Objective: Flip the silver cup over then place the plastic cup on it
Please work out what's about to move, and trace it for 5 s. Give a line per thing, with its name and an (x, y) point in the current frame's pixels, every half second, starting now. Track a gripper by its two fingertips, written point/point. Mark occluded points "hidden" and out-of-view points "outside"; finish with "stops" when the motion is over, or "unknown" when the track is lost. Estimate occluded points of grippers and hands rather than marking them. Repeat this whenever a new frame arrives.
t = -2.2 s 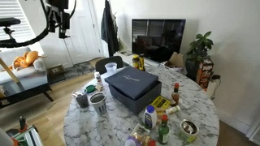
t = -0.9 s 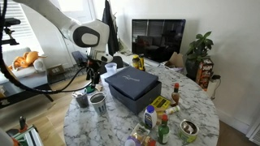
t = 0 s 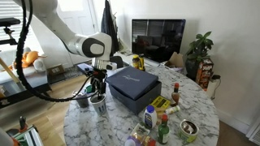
silver cup: (98, 103) (98, 103) (98, 104) (99, 105) (100, 107) (101, 111) (104, 117) (106, 120) stops
gripper: (100, 99)/(94, 93) (102, 102)/(95, 97) (105, 106)/(99, 101) (104, 107)/(102, 106) (101, 105)/(101, 105) (102, 108)/(102, 109) (105, 109)/(104, 109) (108, 104)/(105, 105) (109, 101)/(107, 100) (101, 110)/(103, 105) (97, 123)/(105, 113)

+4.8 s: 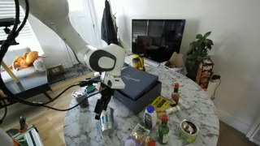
silver cup: (106, 120) (106, 120) (106, 120) (103, 120) (100, 119) (98, 118) (99, 118) (99, 118) (99, 117) (99, 116) (101, 114)
gripper: (98, 119)/(104, 110) (99, 123)/(108, 112) (103, 120)/(112, 110) (105, 125)/(116, 116) (103, 130)/(116, 123) (102, 129)/(116, 123) (103, 130)/(115, 123) (103, 129)/(115, 121) (102, 129)/(113, 121) (103, 127)/(112, 121) (103, 123)/(113, 118)

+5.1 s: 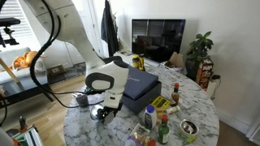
silver cup: (102, 114) (105, 115) (109, 114) stops
gripper: (103, 123)/(113, 117) (107, 122)/(118, 116) (110, 118)/(120, 111) (108, 117)/(119, 110) (107, 116)/(118, 109) (104, 116)/(118, 108) (104, 112)/(117, 104) (98, 107)/(109, 98) (98, 105)/(109, 96) (95, 95)/(103, 88) (91, 89)/(97, 83)

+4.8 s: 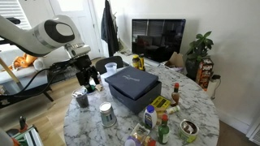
clear plastic cup with dark contents: (81, 98) (81, 98) (81, 98) (81, 98) (81, 98) (81, 98) (81, 98) (82, 98) (83, 97) (84, 93) (87, 80)
gripper: (92, 91)/(98, 84) (91, 89)/(97, 83) (87, 86)/(88, 80) (80, 94)/(77, 88) (80, 95)/(75, 90) (84, 95)/(78, 90) (86, 97)/(79, 92) (86, 97)/(83, 95) (85, 95)/(84, 95) (84, 91)/(83, 91) (85, 77)/(85, 77)

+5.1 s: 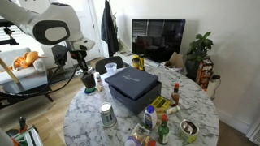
clear plastic cup with dark contents: (87, 78) (94, 74) (94, 87) (99, 91) (103, 95) (104, 97) stops
gripper: (86, 75)/(86, 74) (93, 70)/(92, 69) (93, 84)/(93, 83) (99, 93)/(99, 92) (105, 96)/(105, 95) (106, 97)/(106, 96) (106, 97)/(105, 96) (105, 99)/(104, 97) (109, 103)/(102, 94) (112, 97)/(101, 87) (101, 78)/(88, 70)

